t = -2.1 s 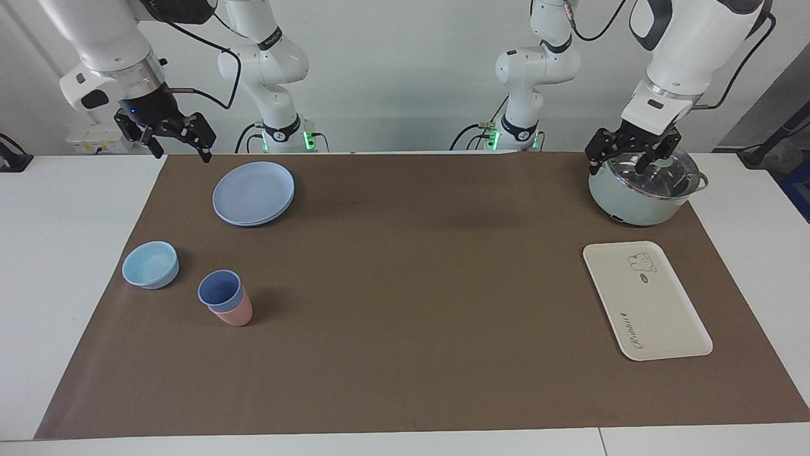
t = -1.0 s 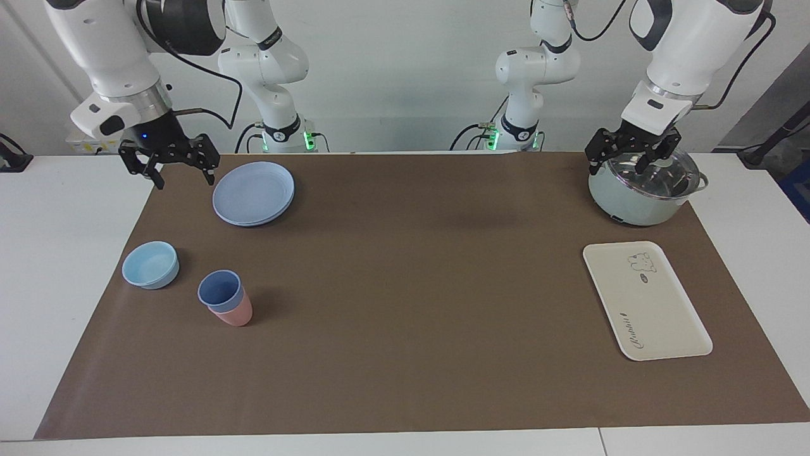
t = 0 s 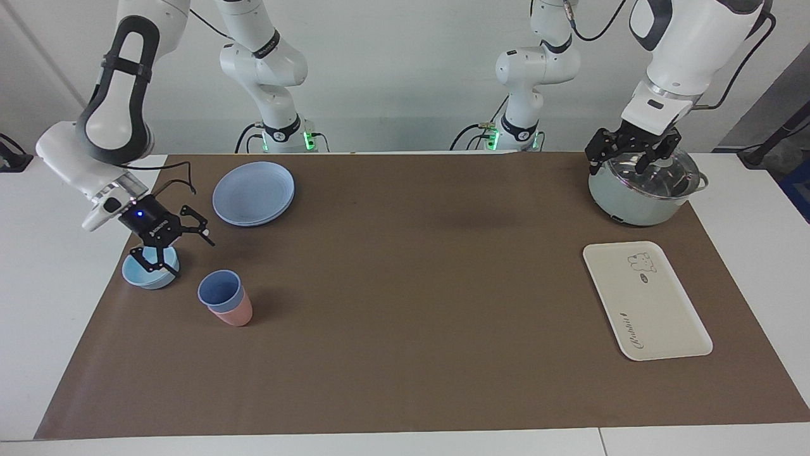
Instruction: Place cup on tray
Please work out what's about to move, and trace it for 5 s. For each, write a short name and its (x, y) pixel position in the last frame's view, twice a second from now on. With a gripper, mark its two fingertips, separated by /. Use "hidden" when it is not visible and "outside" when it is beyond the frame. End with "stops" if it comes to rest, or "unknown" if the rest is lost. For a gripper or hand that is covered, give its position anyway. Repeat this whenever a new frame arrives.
blue cup: (225, 295) (225, 295) (225, 295) (226, 296) (227, 282) (227, 266) (227, 249) (263, 230) (341, 193) (367, 184) (366, 185)
pink cup: (230, 304) (230, 304) (230, 304) (233, 305) (231, 290) (229, 273) (227, 255) (256, 234) (322, 200) (345, 189) (344, 190)
robot's left gripper: (595, 172)/(638, 171) (595, 172)/(638, 171) (595, 172)/(638, 171) (595, 172)/(638, 171) (595, 172)/(638, 171) (595, 172)/(638, 171) (582, 171)/(625, 171) (560, 171)/(599, 173) (509, 198)/(528, 199) (450, 192)/(464, 197) (406, 198)/(419, 201)
robot's right gripper: (187, 283)/(218, 254) (201, 307)/(231, 277) (209, 314)/(239, 285) (217, 316)/(247, 286) (225, 317)/(251, 289) (215, 307)/(243, 279) (220, 263)/(251, 235) (294, 233)/(320, 207) (337, 202)/(359, 178) (351, 200)/(371, 177) (349, 201)/(370, 178)

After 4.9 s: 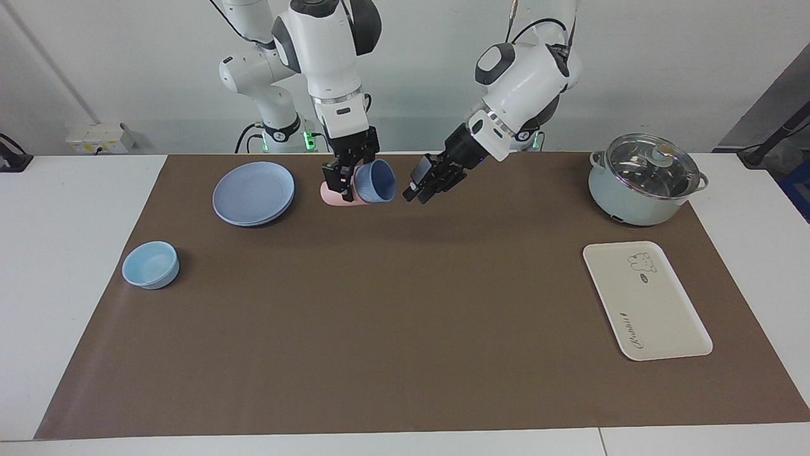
blue cup: (366, 185) (366, 185) (365, 186) (378, 187) (488, 222) (604, 243) (673, 261) (678, 290) (676, 296) stops
pink cup: (344, 190) (344, 190) (343, 189) (345, 190) (336, 196) (293, 223) (251, 253) (246, 287) (239, 296) (234, 295) (233, 295)
robot's left gripper: (408, 197)/(421, 200) (396, 196)/(408, 199) (388, 190)/(390, 191) (402, 190)/(403, 190) (502, 219)/(503, 219) (634, 239)/(636, 239) (701, 257)/(703, 256) (705, 285)/(706, 284) (701, 291)/(702, 291) stops
robot's right gripper: (349, 201)/(370, 178) (349, 201)/(370, 178) (349, 202)/(369, 179) (349, 203)/(369, 180) (335, 207)/(358, 185) (278, 239)/(309, 212) (236, 275)/(263, 245) (240, 304)/(264, 274) (227, 309)/(250, 280) (225, 307)/(247, 279) (217, 304)/(244, 272)

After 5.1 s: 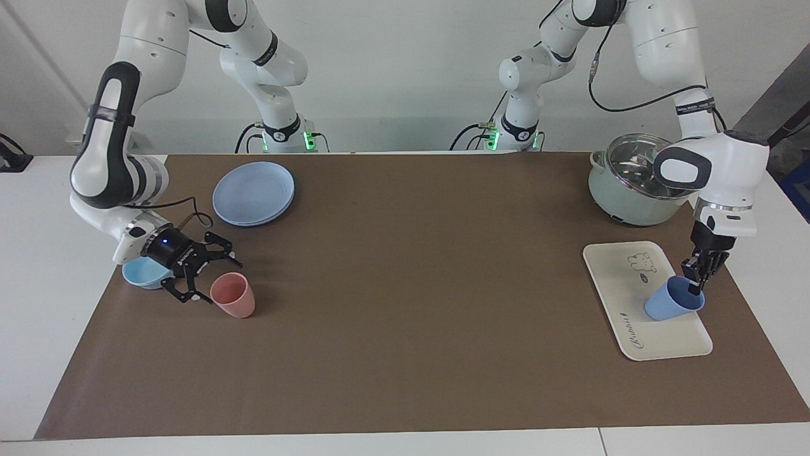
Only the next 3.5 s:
robot's left gripper: (697, 294)/(699, 293) (696, 296)/(703, 293) (700, 298)/(717, 290) (706, 291)/(725, 284) (670, 254)/(697, 250) (622, 201)/(657, 199) (623, 179)/(648, 177) (618, 175)/(649, 173)
robot's right gripper: (215, 301)/(241, 268) (188, 254)/(218, 220) (200, 242)/(238, 218) (235, 220)/(278, 216) (174, 163)/(220, 169) (162, 150)/(208, 153) stops

